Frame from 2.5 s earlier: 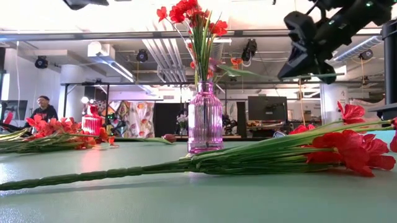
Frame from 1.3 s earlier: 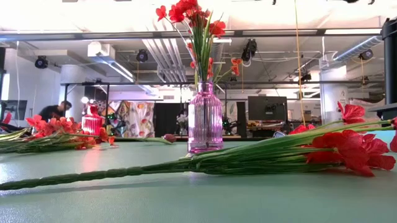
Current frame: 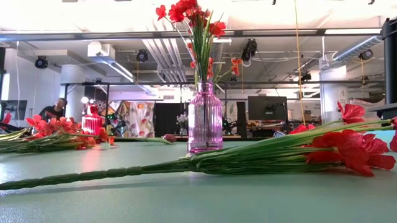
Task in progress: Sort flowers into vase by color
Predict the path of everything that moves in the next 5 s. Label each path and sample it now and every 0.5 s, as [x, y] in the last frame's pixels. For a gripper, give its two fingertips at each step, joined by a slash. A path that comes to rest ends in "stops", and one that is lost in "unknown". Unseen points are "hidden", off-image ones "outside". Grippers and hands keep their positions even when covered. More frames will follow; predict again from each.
dark pink tulip: hidden hidden hidden [102, 22] [99, 37] [101, 41] [105, 42] [104, 47] [102, 53] [103, 56] [104, 59]
robot's left gripper: outside outside outside [110, 22]/[110, 22] [104, 50]/[104, 50] [104, 55]/[104, 55] [106, 55]/[106, 55] [104, 57]/[104, 57] [100, 62]/[100, 62] [100, 66]/[100, 66] [101, 71]/[101, 72]

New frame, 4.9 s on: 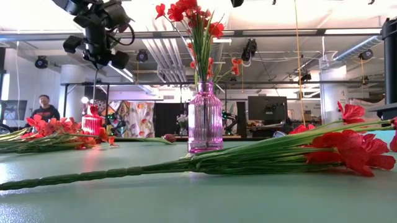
robot's left gripper: [101, 71]/[101, 71] [94, 70]/[100, 72] [92, 69]/[103, 73] [91, 69]/[104, 73] [94, 68]/[105, 71] [101, 70]/[107, 71] [104, 70]/[108, 70] [107, 70]/[112, 70] [101, 72]/[106, 72] [96, 72]/[109, 72] [96, 71]/[106, 73]

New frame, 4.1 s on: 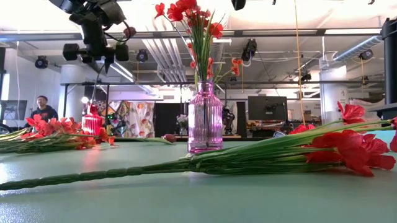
dark pink tulip: [108, 61] [108, 60] [107, 60] [107, 60] [106, 63] [105, 66] [104, 82] [104, 93] stops
red ribbed glass vase: [92, 123] [92, 123] [93, 123] [95, 123] [99, 124] stops
robot's left gripper: [100, 72]/[106, 72] [96, 72]/[110, 72] [97, 71]/[105, 72] [108, 68]/[109, 68] [103, 72]/[103, 72] [101, 72]/[105, 73] [94, 76]/[107, 78] [90, 71]/[103, 73] [101, 47]/[113, 48] [94, 40]/[101, 35] [83, 37]/[80, 23]
robot's right gripper: outside outside outside outside outside outside outside outside outside outside [320, 2]/[321, 23]

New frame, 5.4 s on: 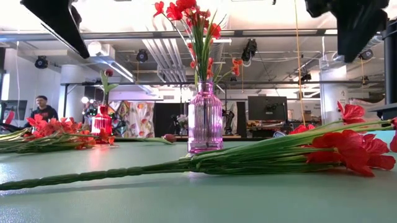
light pink tulip: hidden hidden hidden hidden hidden hidden hidden hidden [306, 105] [290, 53] hidden
robot's left gripper: [87, 57]/[83, 52] [99, 55]/[97, 53] [96, 49]/[95, 46] [106, 37]/[108, 36] [104, 9]/[105, 6] outside [106, 1]/[109, 0] [107, 1]/[110, 0] [108, 2]/[111, 0] outside outside
robot's right gripper: [345, 50]/[351, 57] [343, 60]/[347, 66] [327, 80]/[334, 81] [322, 108]/[335, 105] [315, 114]/[334, 111] [316, 132]/[334, 130] [324, 147]/[335, 145] [327, 144]/[328, 144] [308, 106]/[308, 106] [277, 38]/[278, 38] outside

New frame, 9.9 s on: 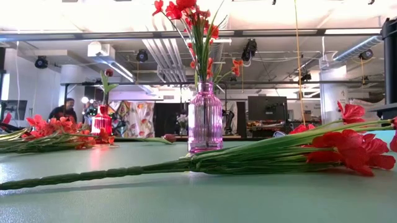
light pink tulip: hidden hidden hidden hidden [108, 17] [118, 32] [114, 42] [110, 47] [110, 51] [110, 55] [110, 64]
robot's left gripper: outside outside outside outside outside [129, 25]/[129, 25] [119, 38]/[119, 38] [113, 45]/[113, 45] [113, 47]/[113, 47] [113, 51]/[114, 51] [110, 57]/[115, 57]

